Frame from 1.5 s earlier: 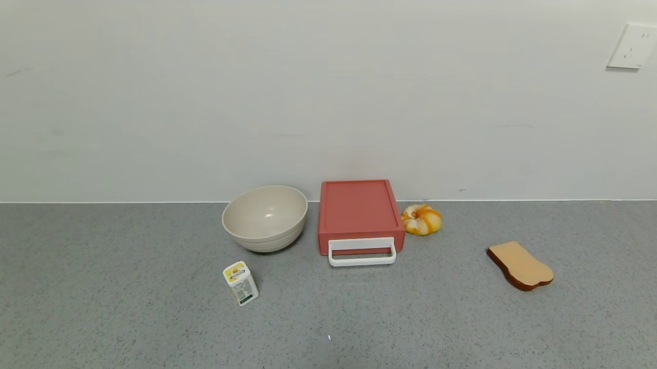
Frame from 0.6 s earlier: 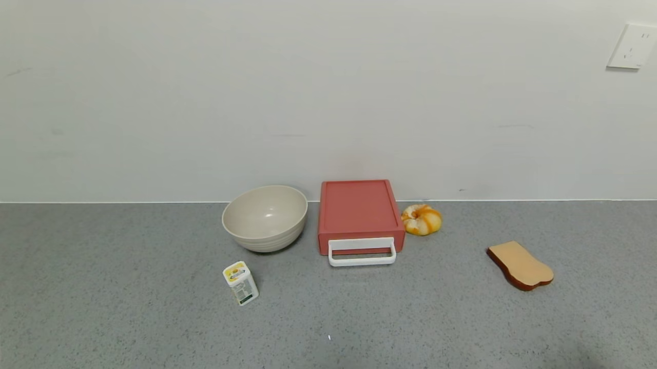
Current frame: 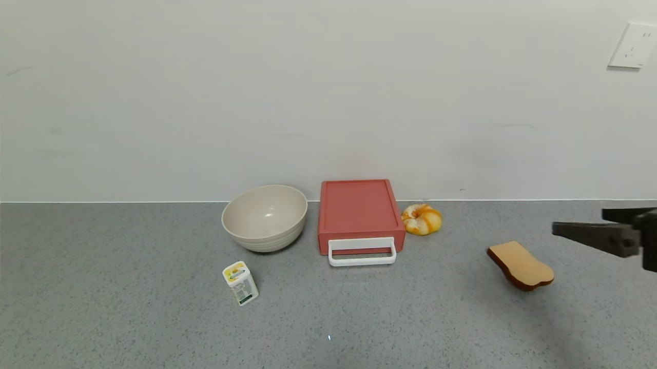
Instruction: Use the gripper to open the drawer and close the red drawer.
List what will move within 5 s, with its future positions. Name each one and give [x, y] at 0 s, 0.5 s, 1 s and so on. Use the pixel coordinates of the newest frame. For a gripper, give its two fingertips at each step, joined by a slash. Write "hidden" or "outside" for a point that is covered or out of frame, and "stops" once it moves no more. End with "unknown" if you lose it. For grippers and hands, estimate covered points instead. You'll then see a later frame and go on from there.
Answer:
red drawer with white handle: [360, 223] [360, 223] [360, 223] [360, 223] [360, 223] [360, 223] [360, 223] [360, 225] [361, 230] [361, 235] [363, 245]
robot's right gripper: [560, 229]/[609, 218] [462, 213]/[489, 207] [424, 222]/[425, 221] [385, 229]/[386, 227] [360, 242]/[361, 240] [349, 250]/[350, 249] [346, 252]/[347, 251] [345, 256]/[346, 254] [344, 263]/[346, 262] [347, 273]/[348, 272] [341, 285]/[343, 283]

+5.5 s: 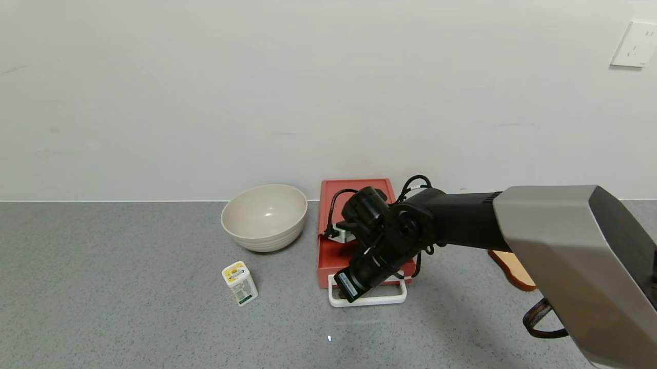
red drawer with white handle: [364, 253] [365, 261] [367, 270] [369, 276] [370, 280] stops
robot's right gripper: [341, 296]/[344, 295] [342, 308]/[344, 306] [342, 321]/[344, 320] [344, 329]/[346, 328] [342, 330]/[345, 329] [346, 308]/[349, 307] [384, 253]/[386, 252] [448, 218]/[449, 217] [489, 221]/[490, 220] [488, 237]/[490, 236] [487, 235]/[489, 234]

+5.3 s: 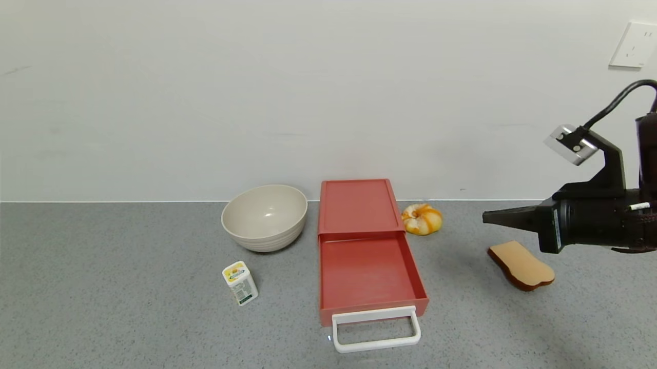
red drawer with white handle: [372, 284] [372, 284] [372, 284] [372, 284] [372, 284] [372, 284] [372, 284] [369, 280] [365, 272] [364, 261] [362, 251]
robot's right gripper: [485, 220]/[486, 219] [468, 213]/[470, 212] [423, 249]/[426, 248] [376, 292]/[379, 291] [367, 317]/[369, 316] [366, 326]/[369, 324] [361, 324]/[364, 322] [355, 316]/[358, 315] [352, 302]/[355, 301] [354, 287]/[356, 286] [354, 276]/[357, 274]

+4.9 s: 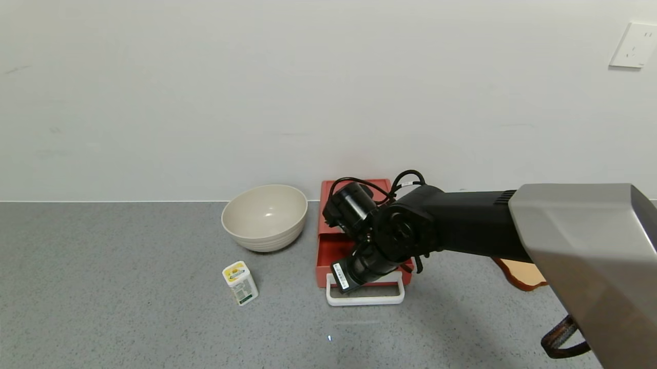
red drawer with white handle: [362, 252] [362, 242] [361, 232] [360, 225] stops
robot's right gripper: [354, 277]/[357, 276] [356, 262]/[358, 261] [354, 249]/[356, 248] [354, 239]/[356, 238] [353, 239]/[356, 238] [363, 233]/[365, 232] [424, 208]/[426, 207] [503, 227]/[509, 224] [545, 279]/[574, 262] [631, 315]/outside outside

